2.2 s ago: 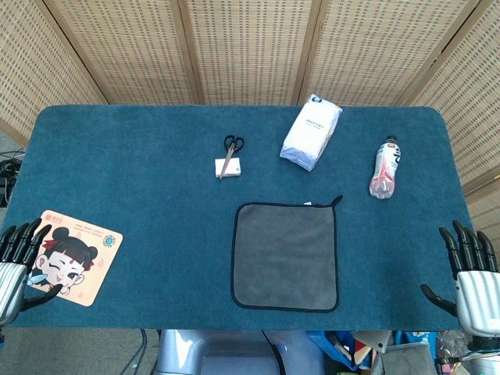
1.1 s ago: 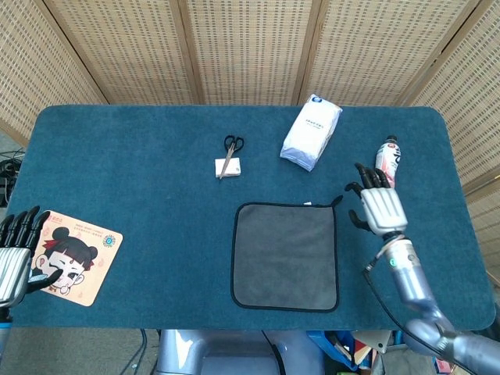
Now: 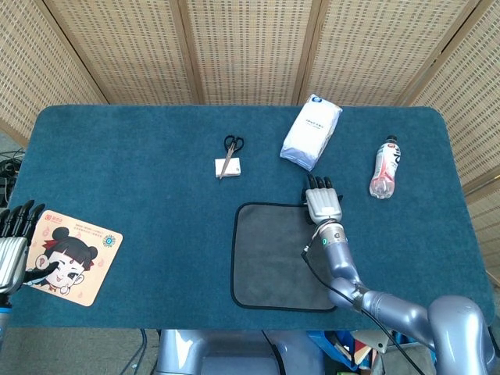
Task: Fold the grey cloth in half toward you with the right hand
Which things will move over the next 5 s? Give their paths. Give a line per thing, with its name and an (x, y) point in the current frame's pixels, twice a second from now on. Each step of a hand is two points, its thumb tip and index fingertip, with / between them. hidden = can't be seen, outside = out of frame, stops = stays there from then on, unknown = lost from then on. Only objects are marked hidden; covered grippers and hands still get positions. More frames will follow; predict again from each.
grey and green cloth: (285, 257) (285, 257) (285, 257) (284, 259) (284, 264) (284, 272) (285, 277) (285, 279) stops
right robot hand: (307, 205)/(303, 194) (305, 206)/(301, 196) (303, 207)/(300, 199) (301, 214)/(298, 207) (300, 233)/(296, 225) (297, 260)/(293, 250) (296, 277)/(292, 269) (298, 287)/(294, 279) (301, 296)/(297, 288) (304, 301)/(299, 293) (304, 302)/(294, 289)

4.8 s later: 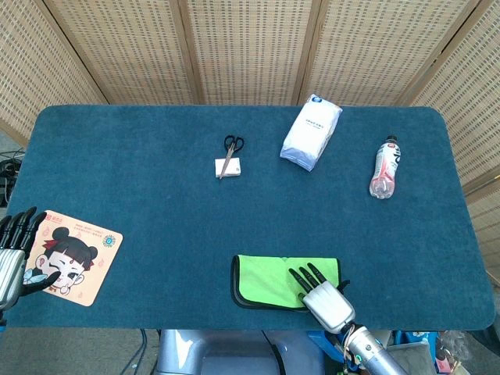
right robot hand: (304, 302)/(299, 295) (304, 301)/(287, 280) (298, 301)/(275, 281) (272, 297)/(258, 283) (255, 295)/(246, 284) (247, 300)/(240, 290) (246, 301)/(239, 291) (247, 300)/(241, 291) (248, 301)/(242, 293) (245, 304)/(240, 297) (244, 306)/(238, 300)

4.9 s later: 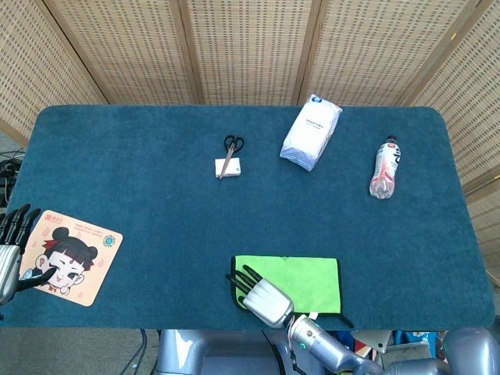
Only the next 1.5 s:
right robot hand: (245, 305)/(238, 299) (244, 308)/(237, 301) (265, 300)/(239, 275) (277, 296)/(241, 260)

